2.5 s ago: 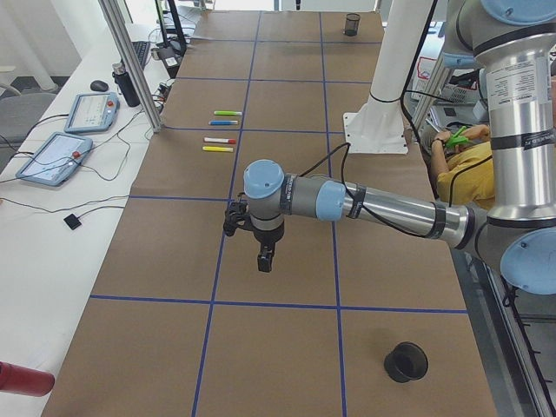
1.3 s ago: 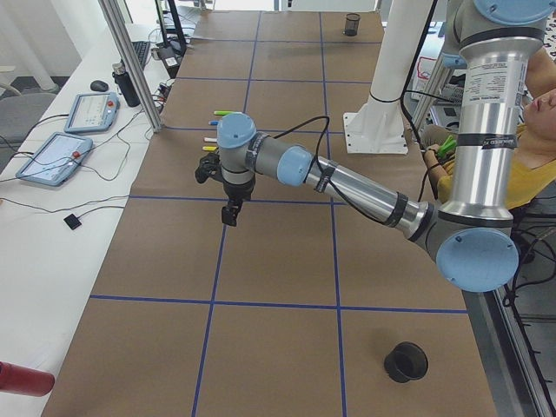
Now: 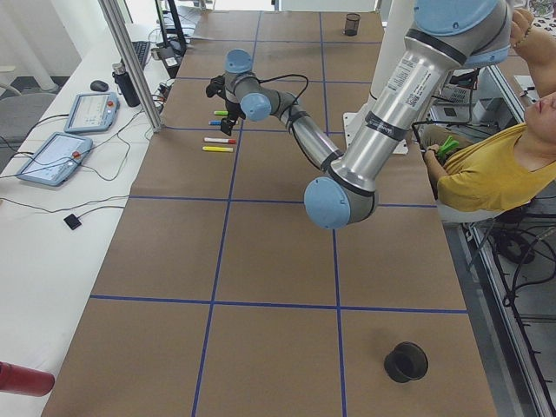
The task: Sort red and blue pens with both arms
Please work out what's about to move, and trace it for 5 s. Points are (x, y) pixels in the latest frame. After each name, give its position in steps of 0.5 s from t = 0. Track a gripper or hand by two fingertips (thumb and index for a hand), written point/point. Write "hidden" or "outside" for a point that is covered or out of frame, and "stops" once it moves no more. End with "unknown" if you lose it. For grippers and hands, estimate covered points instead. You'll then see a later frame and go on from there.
white pen with red cap: (220, 140) (220, 140) (220, 140) (220, 140) (220, 140) (220, 140) (220, 140) (219, 134) (218, 126) stops
hand on the left: (437, 148)/(436, 144) (437, 148)/(436, 144) (437, 148)/(436, 144) (437, 148)/(436, 144) (438, 148)/(437, 144) (438, 148)/(437, 144) (438, 148)/(437, 144) (442, 145)/(444, 141) (448, 143)/(452, 138) (451, 141)/(456, 136) (453, 139)/(456, 135)
hand on the right: (516, 19)/(520, 10) (515, 16)/(519, 7) (515, 12)/(518, 4) (514, 10)/(518, 3) outside outside outside outside (469, 142)/(465, 139) outside outside
robot's left gripper: (229, 135)/(242, 120) (230, 138)/(239, 123) (231, 138)/(235, 123) (227, 142)/(231, 128) (229, 144)/(232, 136) (229, 144)/(232, 137) (230, 145)/(232, 140) (230, 144)/(231, 141) (230, 135)/(231, 133) (229, 120)/(230, 117) (231, 116)/(232, 113)

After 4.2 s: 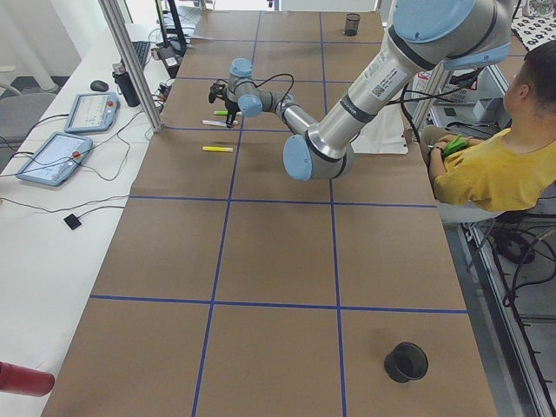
white pen with red cap: (218, 123) (218, 124) (217, 126) (217, 127) (213, 154) (224, 195) (285, 267) (333, 294) (378, 313) (409, 328) (412, 338)
hand on the right: (469, 142)/(465, 139) outside outside outside outside outside outside outside outside (518, 106)/(522, 97) (519, 106)/(523, 97)
robot's left gripper: (229, 128)/(230, 125) (228, 119)/(229, 116) (233, 119)/(234, 116) (235, 130)/(236, 127) (219, 155)/(222, 153) (235, 194)/(237, 190) (301, 265)/(300, 258) (378, 306)/(374, 299) (414, 316)/(409, 310) (425, 312)/(419, 308) (433, 317)/(427, 314)

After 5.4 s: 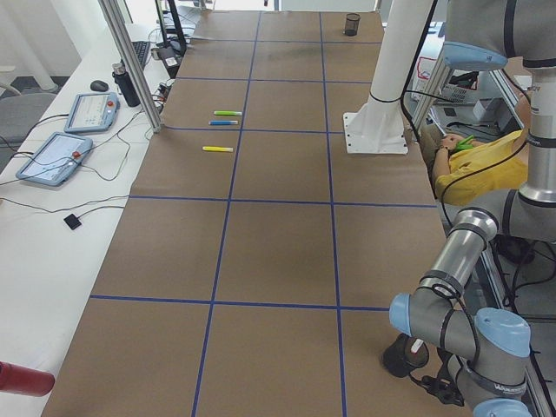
white pen with red cap: (415, 347) (406, 352) (400, 355) hidden hidden hidden hidden (400, 354) stops
robot's left gripper: (436, 320)/(430, 317) (438, 325)/(423, 319) (443, 336)/(411, 322) (429, 347)/(397, 325) (397, 356)/(369, 319) (332, 344)/(319, 305) (266, 294)/(268, 261) (250, 274)/(254, 244) (251, 275)/(255, 245) (252, 278)/(256, 247) (253, 281)/(256, 250)
robot's right gripper: (266, 10)/(264, 4) (265, 10)/(263, 4) (265, 10)/(263, 4) (265, 10)/(263, 4) (266, 11)/(264, 5) (266, 14)/(263, 8) (258, 27)/(256, 21) (250, 52)/(250, 46) (239, 80)/(242, 71) (232, 103)/(234, 92) (234, 120)/(235, 110)

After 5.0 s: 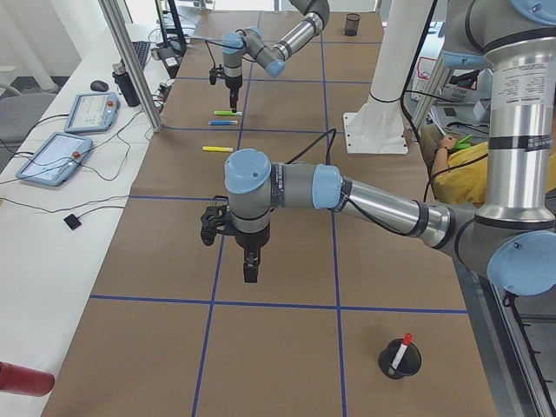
blue pen: (223, 123) (223, 123) (223, 123) (223, 123) (223, 123) (222, 121) (220, 117) (225, 94) (229, 72) (234, 49) (245, 31)
robot's left gripper: (253, 281)/(256, 250) (254, 282)/(257, 251) (254, 283)/(257, 252) (254, 283)/(257, 252) (254, 283)/(257, 252) (254, 283)/(257, 252) (254, 283)/(257, 252) (260, 288)/(262, 257) (265, 293)/(267, 261) (271, 302)/(277, 270) (274, 302)/(282, 271)
robot's right gripper: (234, 121)/(235, 110) (236, 127)/(237, 119) (236, 127)/(237, 122) (236, 127)/(237, 122) (236, 127)/(237, 123) (236, 126)/(236, 124) (232, 123)/(232, 121) (229, 105)/(230, 103) (239, 79)/(239, 77) (249, 50)/(250, 49) (261, 31)/(261, 30)

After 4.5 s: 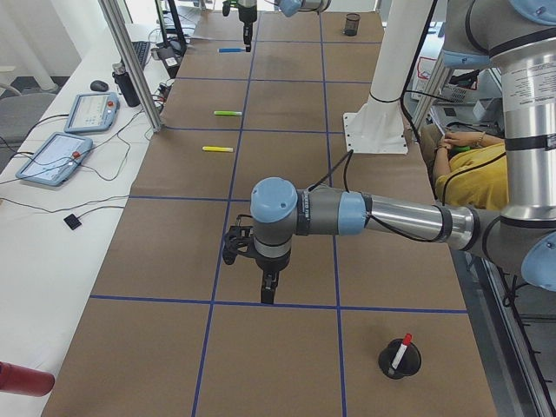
blue pen: (233, 50) (245, 32) (253, 19) hidden hidden hidden hidden hidden (354, 11) stops
hand on the right: (446, 140)/(446, 134) (446, 140)/(446, 134) (448, 138)/(447, 133) (452, 133)/(448, 128) (453, 135)/(448, 130) (453, 137)/(448, 132) (453, 137)/(448, 132) (454, 134)/(449, 130) (463, 127)/(458, 122) (483, 113)/(479, 108) (492, 107)/(488, 102)
robot's left gripper: (270, 301)/(276, 269) (274, 302)/(282, 271) (273, 300)/(281, 269) (270, 298)/(278, 267) (269, 297)/(278, 266) (269, 294)/(278, 263) (267, 292)/(277, 261) stops
robot's right gripper: (249, 52)/(249, 50) (260, 32)/(260, 31) (272, 14)/(272, 13) (295, 0)/outside outside outside/(348, 0) (354, 5)/(356, 6) (354, 11)/(356, 12) (357, 13)/(359, 14) (361, 14)/(364, 15) (364, 14)/(366, 15)

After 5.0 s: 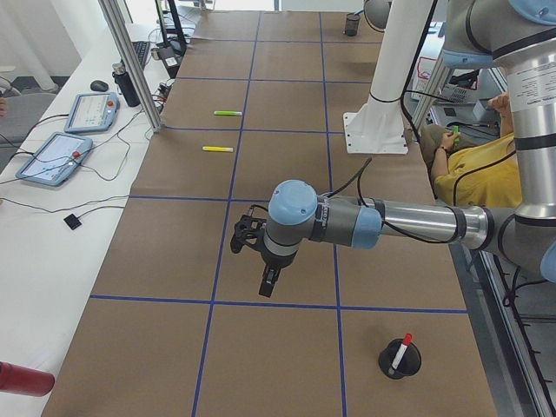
hand on the left: (455, 136)/(454, 131) (456, 136)/(455, 131) (456, 136)/(455, 131) (456, 136)/(455, 131) (456, 136)/(455, 131) (456, 135)/(450, 129) (456, 134)/(444, 126) (455, 132)/(438, 123) (455, 133)/(438, 125) stops
hand on the right: (492, 107)/(487, 102) (492, 107)/(488, 102) (492, 108)/(489, 103) (490, 108)/(485, 104) (483, 109)/(478, 104) (474, 115)/(468, 110) (463, 122)/(457, 117) (453, 129)/(447, 123) stops
robot's right gripper: (364, 14)/(366, 15) (363, 13)/(365, 14) (362, 15)/(364, 16) (362, 16)/(364, 17) (358, 11)/(369, 17) (357, 9)/(369, 15) (352, 5)/(364, 11) outside/(355, 5) outside outside (307, 0)/outside

